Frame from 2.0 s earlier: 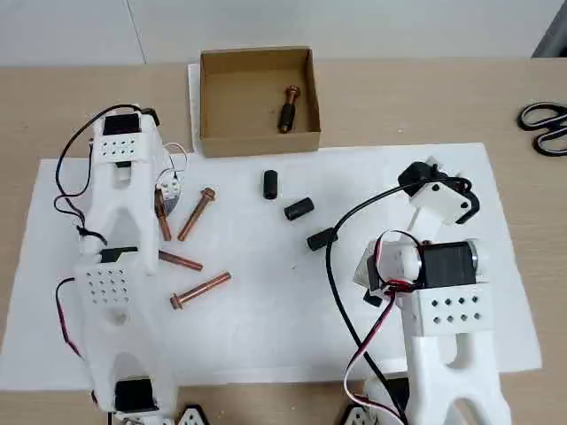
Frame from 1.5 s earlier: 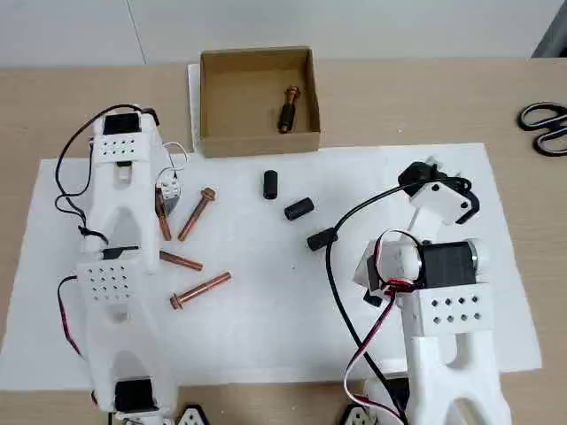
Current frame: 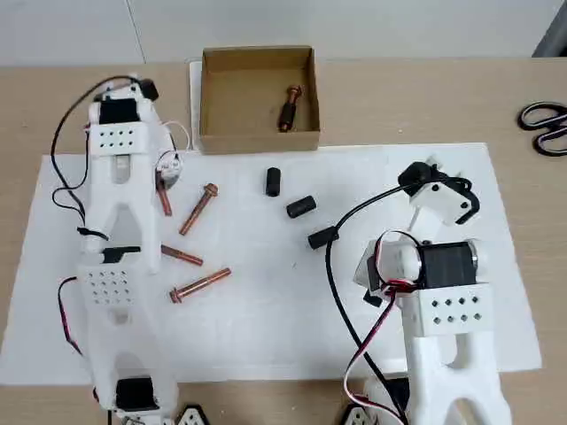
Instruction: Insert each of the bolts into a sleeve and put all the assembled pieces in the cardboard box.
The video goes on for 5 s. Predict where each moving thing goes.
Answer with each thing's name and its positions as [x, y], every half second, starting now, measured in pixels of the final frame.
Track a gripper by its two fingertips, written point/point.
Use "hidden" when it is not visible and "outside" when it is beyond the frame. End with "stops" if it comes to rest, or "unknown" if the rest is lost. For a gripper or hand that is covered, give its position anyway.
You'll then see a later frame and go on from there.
copper bolt: [162, 189] [184, 151] [195, 149] [194, 170] [191, 188] [190, 202] [218, 214] [228, 223] [231, 228] stops
black sleeve: [377, 293] [377, 293] [363, 290] [334, 291] [304, 295] [274, 297] [259, 289] [259, 283] [263, 277] hidden hidden
left gripper: [156, 182]/[167, 179] [175, 141]/[187, 137] [182, 138]/[197, 135] [180, 162]/[198, 157] [179, 183]/[199, 176] [179, 199]/[202, 189] [207, 212]/[231, 205] [216, 218]/[240, 213] [219, 221]/[243, 217] stops
right gripper: [367, 286]/[385, 295] [367, 287]/[386, 295] [352, 288]/[371, 291] [322, 292]/[343, 288] [291, 298]/[313, 289] [260, 304]/[283, 289] [246, 297]/[267, 281] [247, 290]/[268, 274] [251, 283]/[272, 268] [245, 285]/[267, 270] [249, 282]/[271, 267]

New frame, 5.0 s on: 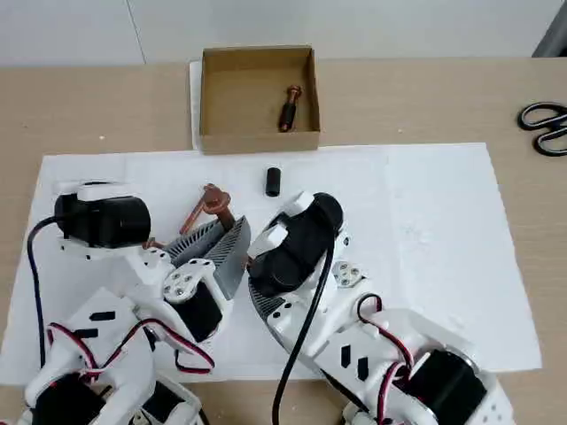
copper bolt: [231, 228] [247, 242] [251, 248] [255, 250] [257, 249] [260, 248] [268, 242] [287, 214] [312, 154] [324, 113] hidden
left gripper: [220, 220]/[244, 216] [234, 235]/[257, 233] [232, 235]/[256, 239] [232, 232]/[256, 241] [234, 232]/[258, 246] [236, 233]/[262, 254] [217, 217]/[236, 230] [169, 198]/[179, 199] [128, 202]/[137, 201] [131, 219]/[140, 218] [136, 231]/[144, 231]
right gripper: [249, 282]/[271, 267] [248, 286]/[270, 271] [249, 278]/[271, 263] [252, 273]/[274, 258] [254, 270]/[275, 256] [255, 266]/[277, 252] [260, 260]/[282, 246] [274, 230]/[296, 218] [297, 163]/[318, 156] [300, 113]/[319, 109] [274, 103]/[292, 99]

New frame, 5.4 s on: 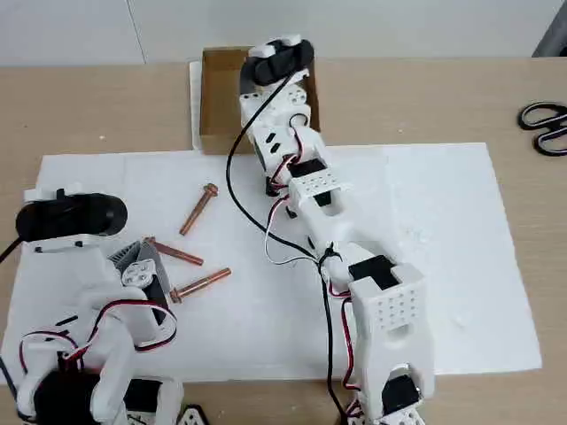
left gripper: [139, 242]/[148, 242] [135, 239]/[144, 239] [131, 237]/[140, 237] [128, 236]/[137, 236] [136, 240]/[145, 241] [145, 243]/[155, 244] [147, 242]/[156, 244] [148, 240]/[157, 241] stops
right gripper: [253, 96]/[270, 91] [259, 100]/[278, 96] [265, 104]/[285, 100] [277, 125]/[297, 120] [300, 194]/[320, 190] [308, 227]/[329, 224] [311, 233]/[334, 234] [309, 233]/[334, 239] [307, 233]/[333, 243] [310, 232]/[334, 242] [315, 230]/[336, 240]

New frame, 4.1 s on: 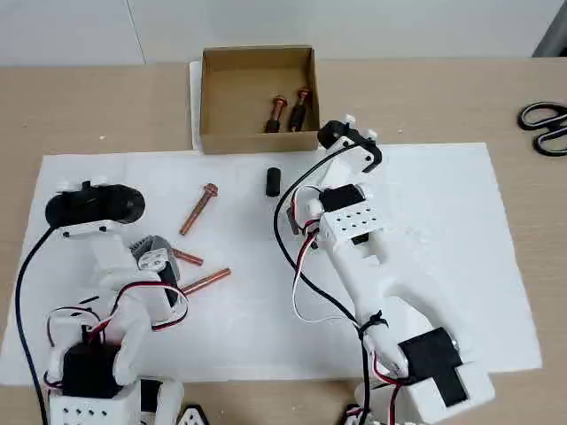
black sleeve: [323, 237] [325, 236] [326, 235] [330, 233] [335, 231] [352, 239] [380, 260] [399, 269] [413, 272] [420, 273] [421, 273]
left gripper: [149, 236]/[159, 236] [149, 236]/[159, 236] [149, 236]/[159, 236] [146, 232]/[155, 232] [140, 224]/[149, 224] [130, 239]/[139, 239] [126, 234]/[135, 234] [144, 201]/[161, 205] [162, 183]/[184, 190] [172, 187]/[193, 196] [180, 188]/[200, 198]
right gripper: [307, 233]/[333, 244] [311, 231]/[335, 242] [316, 230]/[336, 239] [321, 228]/[340, 237] [325, 226]/[344, 234] [339, 237]/[361, 242] [365, 254]/[388, 260] [384, 261]/[406, 268] [398, 263]/[420, 272] [405, 263]/[427, 273] [406, 263]/[428, 274]

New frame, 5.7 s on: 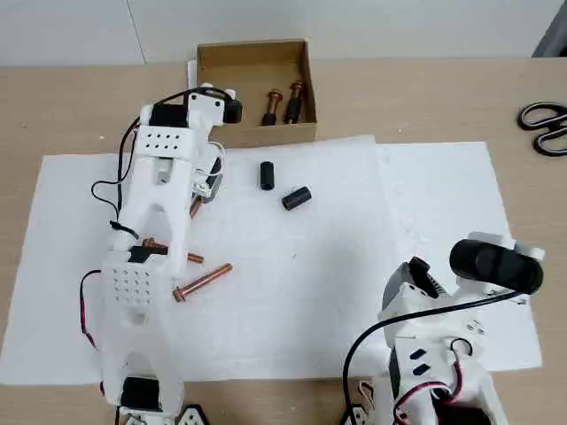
copper bolt: [195, 207] [195, 207] [196, 207] [182, 177] [167, 147] [138, 228] [184, 249] [210, 261] [228, 260] [237, 257] [239, 255]
black sleeve: [421, 273] [421, 273] [421, 273] [401, 264] [382, 255] [334, 252] [324, 281] [286, 300] [266, 299] [257, 299] [257, 299]
left gripper: [189, 194]/[208, 204] [190, 199]/[208, 208] [193, 200]/[205, 206] [179, 166]/[192, 171] [165, 132]/[180, 135] [128, 209]/[149, 208] [167, 235]/[190, 228] [190, 245]/[215, 240] [210, 243]/[234, 239] [219, 241]/[243, 237] [222, 239]/[245, 235]
right gripper: [406, 263]/[428, 274] [406, 263]/[428, 274] [406, 263]/[428, 274] [387, 258]/[409, 263] [368, 252]/[391, 252] [320, 252]/[344, 249] [308, 282]/[333, 275] [272, 305]/[295, 292] [252, 303]/[274, 287] [243, 302]/[265, 284] [243, 302]/[265, 284]

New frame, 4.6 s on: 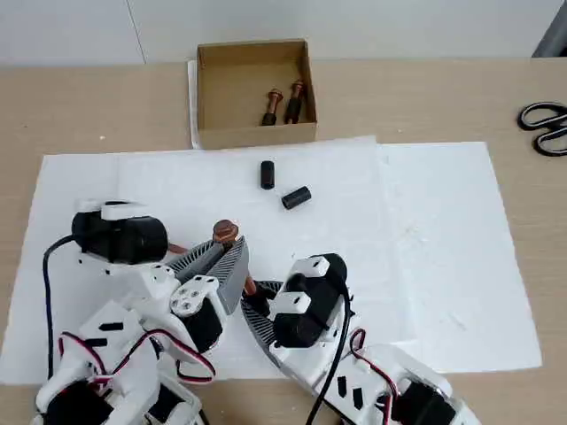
copper bolt: [237, 257] [239, 255] [243, 270] [247, 282] [252, 293] [255, 300] [263, 291] [295, 271] [311, 231] [301, 153] [279, 81]
black sleeve: [257, 299] [257, 299] [258, 300] [257, 302] [256, 303] [257, 304] [266, 295] [297, 275] [313, 236] [302, 159] [279, 83]
left gripper: [220, 240]/[244, 236] [222, 238]/[245, 235] [225, 254]/[250, 252] [227, 264]/[259, 266] [230, 274]/[268, 280] [231, 277]/[274, 288] [176, 234]/[203, 237] [97, 234]/[108, 232] [93, 254]/[102, 251] [113, 259]/[122, 257] [113, 259]/[122, 257]
right gripper: [243, 302]/[265, 284] [243, 302]/[265, 284] [244, 304]/[266, 285] [244, 303]/[266, 283] [244, 302]/[266, 282] [246, 301]/[268, 279] [248, 291]/[271, 272] [280, 270]/[302, 259] [296, 233]/[319, 226] [288, 165]/[310, 159] [269, 89]/[289, 84]

